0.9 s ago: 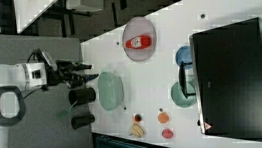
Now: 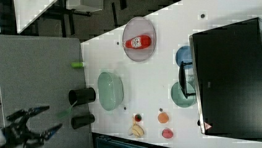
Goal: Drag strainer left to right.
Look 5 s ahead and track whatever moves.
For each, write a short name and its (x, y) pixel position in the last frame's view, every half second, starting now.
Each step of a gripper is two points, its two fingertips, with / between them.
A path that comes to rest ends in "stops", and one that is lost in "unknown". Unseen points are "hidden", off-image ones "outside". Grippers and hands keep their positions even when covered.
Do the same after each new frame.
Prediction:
green oval strainer: (111, 91) (111, 91) (111, 91) (111, 91) (111, 91) (115, 92) (121, 92) (131, 88) (139, 87) (146, 87) (152, 88)
black robot gripper: (50, 107)/(62, 125) (76, 100)/(84, 112) (90, 94)/(96, 106) (100, 89)/(104, 103) (110, 84)/(112, 100) (117, 83)/(119, 99) (124, 83)/(126, 100) (135, 78)/(137, 97) (144, 77)/(146, 96) (153, 77)/(155, 96) (159, 77)/(162, 96)

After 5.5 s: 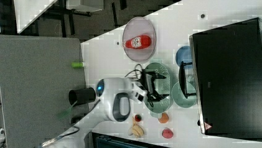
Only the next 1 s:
black robot gripper: (166, 78)/(169, 95) (128, 81)/(135, 98) (93, 83)/(103, 101)

